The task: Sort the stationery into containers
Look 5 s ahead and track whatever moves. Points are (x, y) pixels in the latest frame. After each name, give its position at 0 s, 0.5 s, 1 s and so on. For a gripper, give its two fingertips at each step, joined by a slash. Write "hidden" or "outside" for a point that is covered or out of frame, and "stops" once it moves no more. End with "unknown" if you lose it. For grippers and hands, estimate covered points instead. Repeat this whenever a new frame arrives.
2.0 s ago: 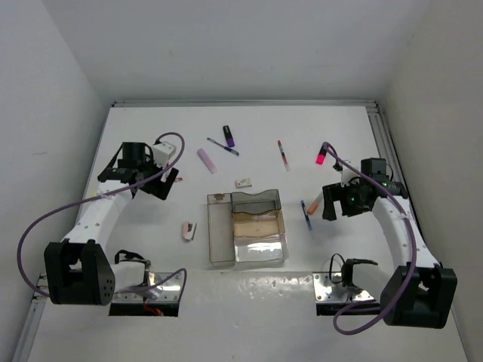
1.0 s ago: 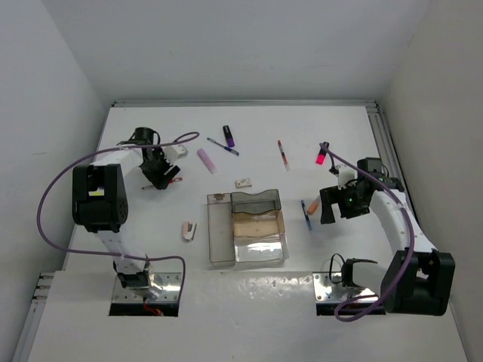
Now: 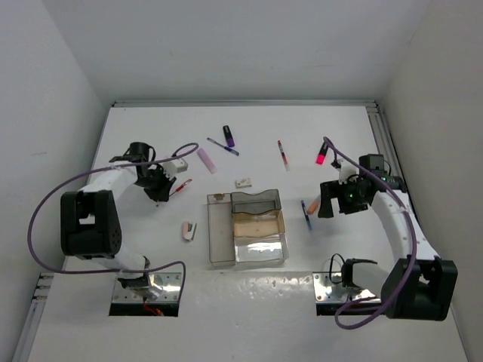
red gel pen: (174, 192) (196, 153) (213, 162) (220, 175) (219, 177) (217, 192) (224, 226) (227, 234) (225, 237) stops
robot's left gripper: (167, 198)/(168, 200) (193, 158)/(194, 159) (217, 166)/(218, 166) (219, 187)/(219, 187) (218, 187)/(219, 187) (207, 184)/(217, 185) (155, 151)/(169, 147) (145, 154)/(162, 148) (145, 162)/(169, 159) (164, 171)/(176, 171) (165, 177)/(175, 177)
robot's right gripper: (319, 215)/(341, 210) (277, 154)/(289, 154) (227, 143)/(238, 144) (218, 149)/(226, 151) (219, 153)/(222, 154) (213, 164)/(214, 164) (216, 203)/(217, 203) (217, 211)/(230, 211) (220, 171)/(233, 171) (252, 159)/(265, 162) (253, 158)/(265, 162)

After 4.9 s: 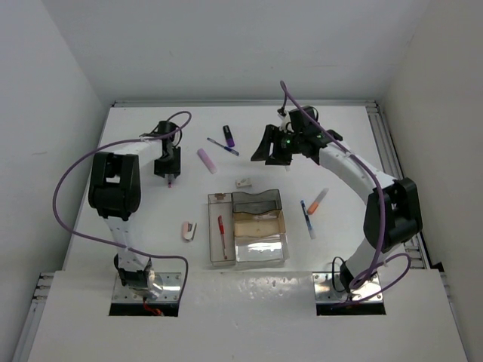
red pen with clear cap: (168, 173) (174, 169) (195, 140) (219, 140) (225, 179) (226, 222) (224, 231) (220, 241) stops
robot's left gripper: (164, 176)/(175, 176) (171, 179)/(172, 179) (194, 145)/(196, 145) (222, 151)/(223, 152) (205, 150)/(224, 155) (163, 133)/(187, 132) (158, 135)/(181, 132) (172, 124)/(188, 128) (208, 119)/(214, 126) (220, 126)/(224, 136) (220, 136)/(225, 147)
robot's right gripper: (253, 158)/(265, 162) (244, 153)/(255, 156) (224, 130)/(236, 134) (218, 127)/(223, 128) (226, 141)/(227, 141) (222, 205)/(222, 206) (221, 211)/(224, 212) (213, 186)/(220, 186) (274, 147)/(278, 150) (284, 152)/(288, 155) (286, 153)/(290, 156)

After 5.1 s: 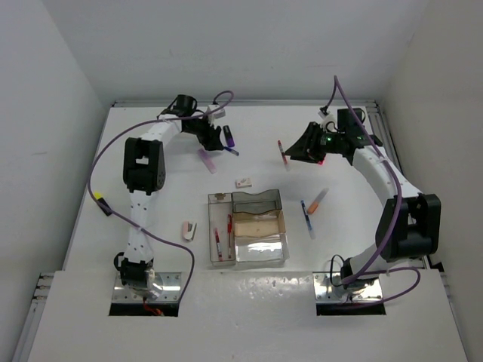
blue gel pen: (223, 146) (223, 150) (225, 152) (232, 158) (241, 128) (254, 136) (256, 137) (252, 147) (224, 218) (223, 243) (223, 241)
robot's left gripper: (218, 138)/(224, 149) (214, 150)/(218, 160) (220, 153)/(223, 160) (228, 160)/(228, 161) (239, 133)/(239, 133) (254, 140)/(254, 140) (254, 138)/(255, 138) (243, 135)/(254, 143) (138, 123)/(156, 118) (134, 135)/(153, 130) (142, 134)/(162, 132)
robot's right gripper: (286, 153)/(290, 156) (286, 153)/(290, 156) (287, 154)/(291, 157) (291, 154)/(297, 158) (284, 123)/(298, 128) (262, 114)/(272, 117) (264, 115)/(269, 116) (261, 120)/(262, 121) (217, 204)/(218, 204) (217, 222)/(222, 221) (260, 141)/(266, 140)

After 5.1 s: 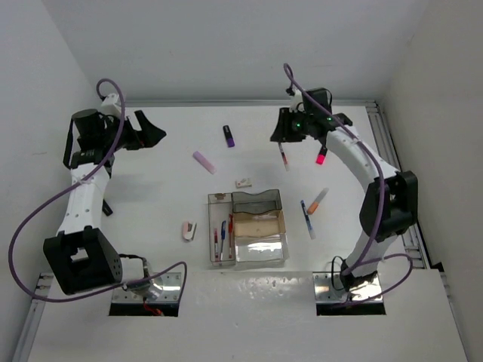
red pen with clear cap: (283, 155) (283, 155) (283, 155) (283, 155) (277, 148) (250, 191) (246, 198) (246, 193) (245, 164) (243, 135) (243, 137)
robot's left gripper: (145, 134)/(165, 132) (155, 135)/(177, 137) (158, 137)/(180, 139) (158, 138)/(180, 140) (172, 126)/(190, 145) (225, 161)/(220, 189) (236, 184)/(226, 205) (233, 194)/(232, 196) (235, 169)/(235, 172) (247, 147)/(248, 148) (248, 146)/(249, 147)
robot's right gripper: (272, 139)/(278, 139) (288, 161)/(298, 159) (284, 162)/(293, 160) (288, 164)/(289, 164) (285, 156)/(286, 156) (256, 198)/(257, 197) (252, 204)/(253, 203) (251, 202)/(254, 199) (272, 124)/(281, 122) (256, 113)/(265, 112) (247, 111)/(248, 111)

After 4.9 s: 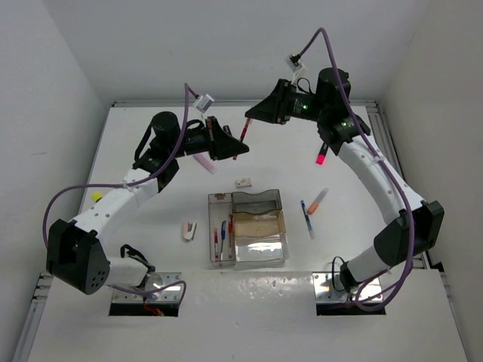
red pen with clear cap: (243, 137) (242, 144) (226, 211) (221, 232) (220, 238) stops
blue pen with clear cap: (308, 219) (308, 219) (308, 219) (308, 219) (308, 219) (308, 219) (308, 219) (307, 219) (297, 214) (277, 195) (264, 189)
robot's left gripper: (248, 146)/(249, 147) (232, 139)/(243, 145) (137, 114)/(155, 111) (129, 123)/(148, 119) (132, 113)/(155, 115) (146, 115)/(169, 120) (145, 115)/(169, 120) (145, 115)/(169, 120) (145, 116)/(170, 121) (190, 128)/(204, 139) (245, 174)/(246, 185)
robot's right gripper: (247, 112)/(249, 112) (246, 116)/(247, 116) (221, 202)/(222, 202) (214, 211)/(224, 209) (275, 177)/(277, 176) (309, 228)/(314, 227) (310, 228)/(315, 227) (307, 226)/(311, 225) (299, 225)/(300, 225) (283, 188)/(284, 187) (268, 187)/(268, 186)

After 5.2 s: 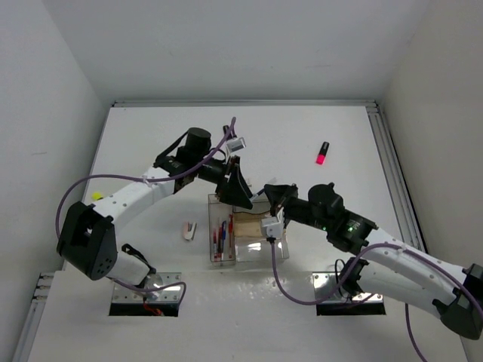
blue pen with clear cap: (261, 192) (259, 192) (259, 191) (237, 156) (241, 164) (241, 164) (239, 174) (233, 211) (220, 238) (222, 241) (223, 243)
robot's left gripper: (252, 196)/(252, 205) (253, 209)/(253, 214) (252, 213)/(252, 214) (237, 173)/(238, 174) (241, 181)/(242, 183) (242, 179)/(243, 181) (243, 179)/(244, 181) (185, 148)/(199, 150) (142, 152)/(158, 145) (132, 154)/(152, 150) (92, 185)/(117, 173)
robot's right gripper: (264, 188)/(263, 187) (259, 190)/(259, 189) (260, 199)/(254, 188) (267, 166)/(280, 141) (259, 142)/(269, 140) (247, 144)/(254, 145) (244, 144)/(246, 144) (241, 174)/(242, 173) (215, 219)/(216, 219) (217, 212)/(225, 209) (274, 165)/(283, 163)

